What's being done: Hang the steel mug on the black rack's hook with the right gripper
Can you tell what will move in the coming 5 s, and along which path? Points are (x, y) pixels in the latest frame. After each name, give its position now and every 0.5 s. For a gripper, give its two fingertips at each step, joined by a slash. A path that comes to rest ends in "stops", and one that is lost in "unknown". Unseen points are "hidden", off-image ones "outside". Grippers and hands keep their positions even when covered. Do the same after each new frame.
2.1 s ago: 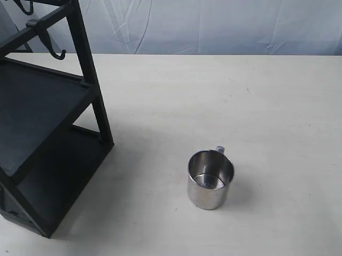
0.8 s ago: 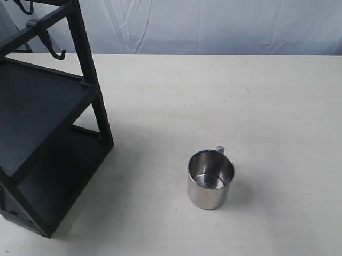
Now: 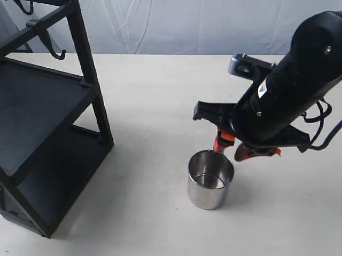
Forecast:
steel mug: (211, 179) (211, 179) (211, 179) (211, 179) (211, 179) (211, 179) (211, 179) (207, 172) (186, 145) (163, 118) (139, 77)
robot's right gripper: (213, 148)/(235, 154) (204, 177)/(234, 183) (216, 173)/(246, 177) (216, 167)/(245, 170) (215, 168)/(244, 168) (223, 131)/(249, 120) (185, 179)/(205, 161) (193, 187)/(194, 185) (175, 165)/(175, 164) (164, 153)/(164, 151) (128, 104)/(128, 102)

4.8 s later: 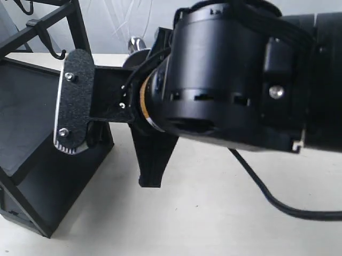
steel mug: (149, 78) (124, 75) (106, 75) (98, 80) (92, 84) (88, 88) (85, 92) (82, 95) (81, 96) (79, 96) (74, 97)
robot's right gripper: (143, 112)/(144, 110) (124, 108)/(124, 106) (115, 108)/(114, 105) (107, 108)/(107, 106) (106, 112)/(105, 110) (102, 110)/(102, 108) (99, 122)/(99, 120) (94, 128)/(93, 126) (92, 145)/(86, 124) (104, 143)/(97, 111) (93, 139)/(89, 103)

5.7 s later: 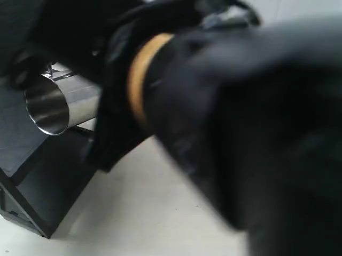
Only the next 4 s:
robot's right gripper: (149, 50)/(149, 50) (289, 57)/(289, 57) (271, 48)/(271, 48) outside outside outside outside stops

